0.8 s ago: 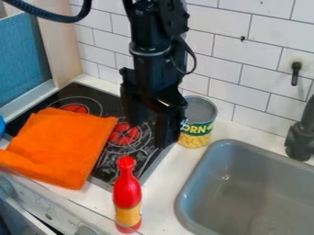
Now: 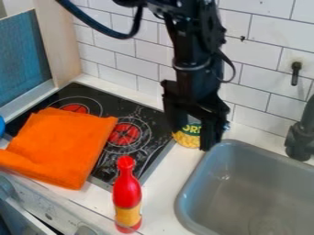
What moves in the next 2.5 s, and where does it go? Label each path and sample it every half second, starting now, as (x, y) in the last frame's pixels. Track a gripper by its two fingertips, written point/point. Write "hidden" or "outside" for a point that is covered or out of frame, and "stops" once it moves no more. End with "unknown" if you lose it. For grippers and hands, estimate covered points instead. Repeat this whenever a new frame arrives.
yellow and green corn can: (193, 122) (193, 122) (193, 122) (185, 118) (152, 105) (145, 101)
black robot gripper: (175, 131)/(206, 150) (214, 135)/(244, 150) (225, 132)/(256, 146) (204, 130)/(235, 143) (150, 124)/(180, 136) (128, 114)/(158, 126)

